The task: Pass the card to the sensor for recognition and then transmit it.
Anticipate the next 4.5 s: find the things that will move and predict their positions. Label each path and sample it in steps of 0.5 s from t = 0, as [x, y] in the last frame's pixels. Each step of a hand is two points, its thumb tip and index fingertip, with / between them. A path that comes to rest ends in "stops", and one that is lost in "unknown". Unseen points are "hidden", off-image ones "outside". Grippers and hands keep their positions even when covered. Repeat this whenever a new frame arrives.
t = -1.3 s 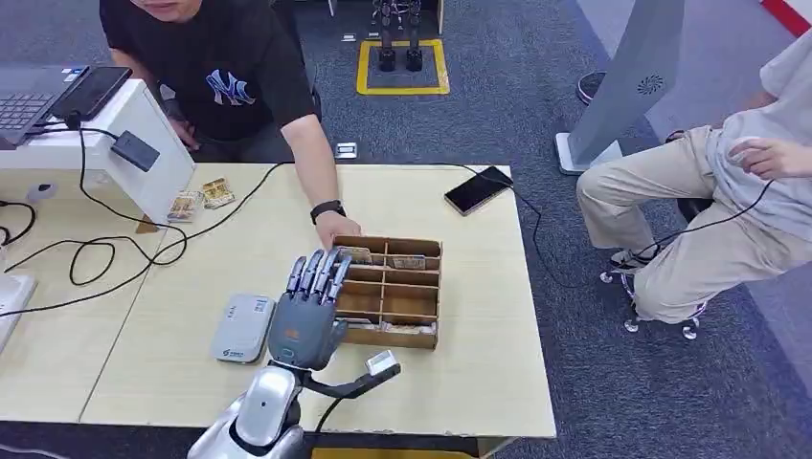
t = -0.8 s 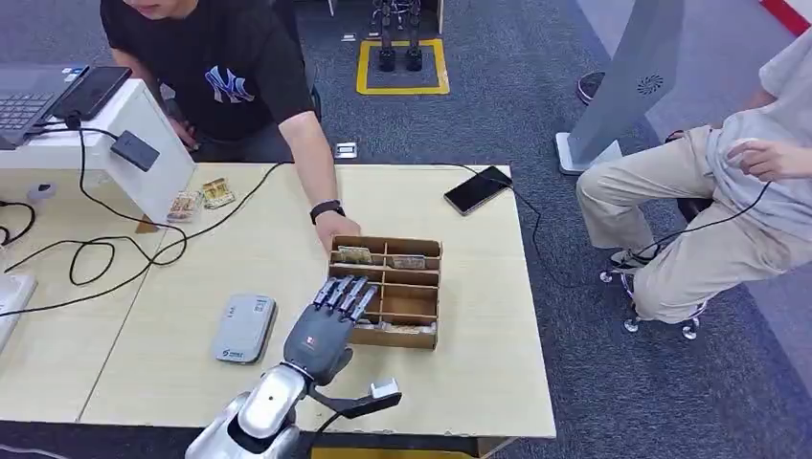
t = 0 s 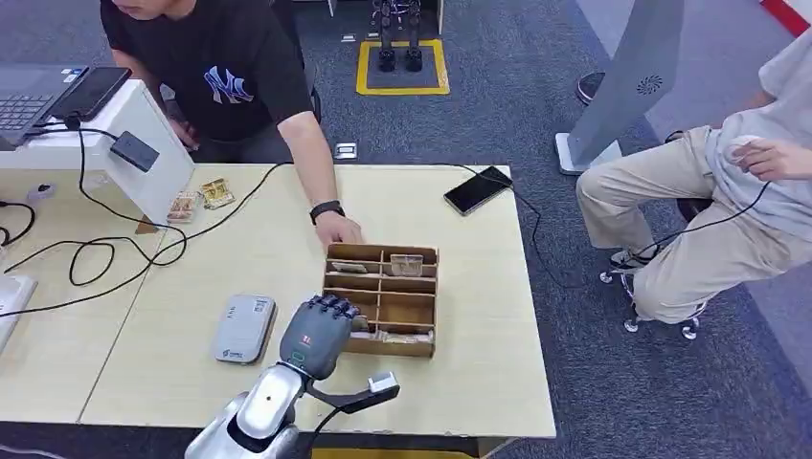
gold printed card: [348, 326] [348, 324] [348, 321] [347, 317] [333, 290] [305, 233] [283, 205] [266, 186] [241, 178] [211, 184]
white and black handheld controller: [754, 147] [758, 140] [761, 134] [765, 121] [736, 102] [686, 109] [663, 124] [680, 120] hidden hidden
five-fingered robot hand: [348, 335]/[358, 316] [347, 332]/[356, 315] [346, 328]/[354, 314] [344, 325]/[351, 311] [321, 293]/[318, 283] [291, 238]/[280, 232] [274, 214]/[261, 211] [262, 202]/[234, 200] [258, 199]/[205, 189] [258, 204]/[179, 186]
right hand of person in black, with wristwatch: [325, 247]/[337, 254] [325, 247]/[337, 254] [325, 247]/[337, 254] [325, 247]/[337, 254] [325, 247]/[337, 254] [319, 227]/[325, 239] [307, 202]/[306, 217] [287, 178]/[285, 193] [254, 166]/[254, 181] [215, 164]/[217, 178]
hand of person in gray: [752, 142]/[733, 153] [759, 135]/[739, 146] [765, 129]/[743, 139] [770, 113]/[744, 124] [740, 92]/[716, 106] [687, 98]/[668, 115] [662, 111]/[647, 133] [680, 104]/[662, 128] [730, 100]/[716, 124] [791, 104]/[786, 127]

